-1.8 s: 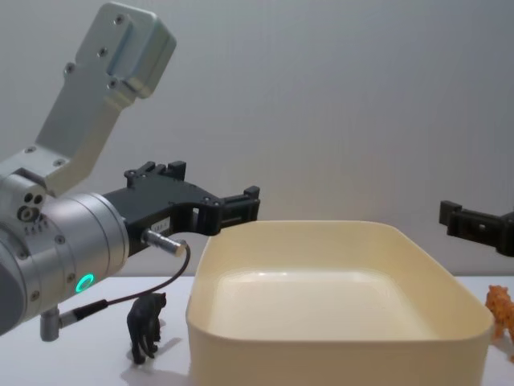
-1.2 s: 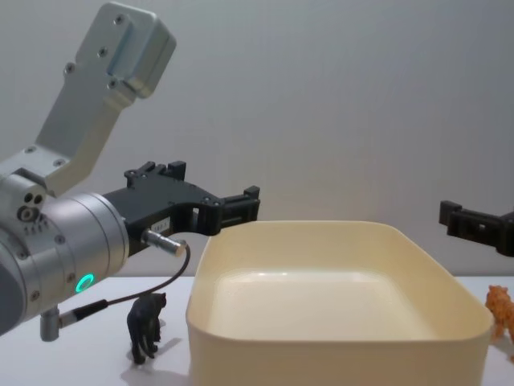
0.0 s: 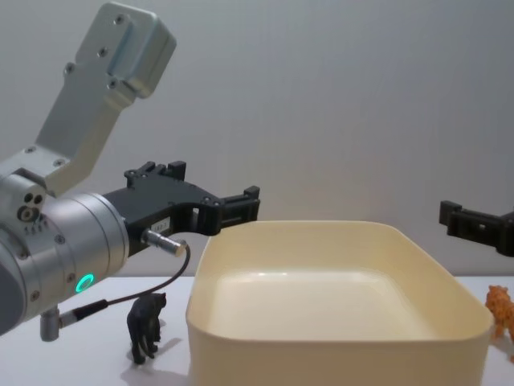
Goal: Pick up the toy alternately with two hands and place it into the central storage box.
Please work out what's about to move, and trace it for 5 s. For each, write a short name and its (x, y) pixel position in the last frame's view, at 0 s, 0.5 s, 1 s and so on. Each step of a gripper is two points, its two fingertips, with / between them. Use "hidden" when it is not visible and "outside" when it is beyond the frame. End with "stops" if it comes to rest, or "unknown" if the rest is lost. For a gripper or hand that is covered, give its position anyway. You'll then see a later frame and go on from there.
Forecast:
right gripper: (444, 211)/(512, 201) (445, 212)/(512, 201) (446, 212)/(512, 202) outside outside outside outside outside outside outside (508, 196)/(512, 191)

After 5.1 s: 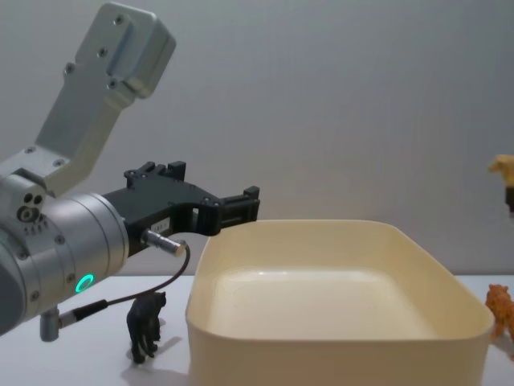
yellow toy sheep: (512, 182) (457, 167) (371, 260) (319, 328) (303, 333) (294, 336) stops
right gripper: (508, 196)/(512, 191) (442, 177)/(454, 172) (363, 178)/(391, 169) (340, 181)/(381, 169) (361, 175)/(407, 162) (373, 171)/(423, 158) outside outside outside (503, 319)/(512, 305) (490, 328)/(512, 313)

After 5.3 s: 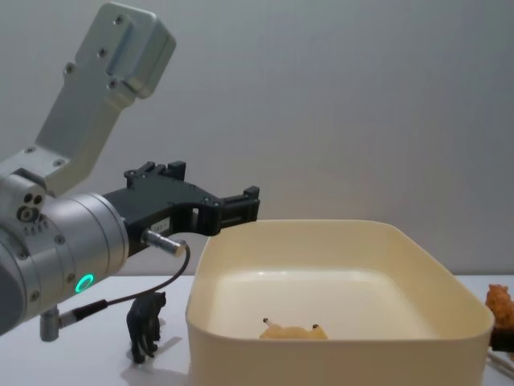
orange toy tiger: (506, 316) (501, 302) (504, 229) (465, 172) (394, 218) (354, 294) (345, 324) stops
left gripper: (254, 194)/(179, 168) (254, 194)/(179, 168) (254, 194)/(179, 168) (254, 194)/(179, 168) (254, 194)/(179, 168) (254, 194)/(179, 168) (241, 206)/(166, 181) (220, 226)/(145, 202) (181, 261)/(104, 242) (149, 294)/(71, 281) (158, 304)/(85, 290)
right gripper: (483, 334)/(512, 317) (493, 314)/(512, 307) (494, 242)/(512, 236) (449, 184)/(467, 178) (378, 203)/(398, 195) (339, 221)/(371, 208) (353, 212)/(396, 196) (391, 191)/(440, 175) (397, 187)/(447, 172) (402, 184)/(452, 169) (403, 184)/(453, 169)

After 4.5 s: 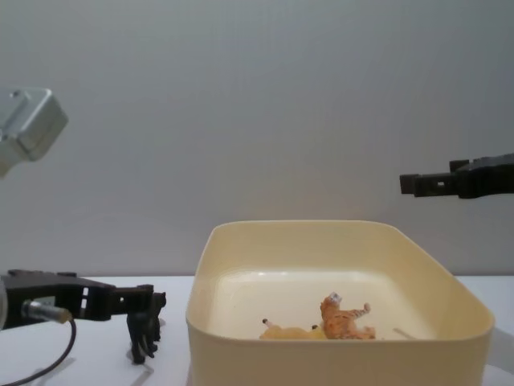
black toy panther: (145, 324) (145, 324) (145, 324) (145, 324) (149, 323) (155, 291) (161, 251) (167, 211) (220, 215) (272, 218) (282, 262)
left gripper: (149, 294)/(71, 281) (158, 304)/(85, 290) (168, 313)/(99, 300) (182, 316)/(117, 304) (178, 314)/(148, 308) (178, 283)/(158, 279) (180, 245)/(162, 240) (181, 207)/(166, 202) (234, 195)/(217, 188) (287, 184)/(268, 174) (317, 196)/(294, 178)

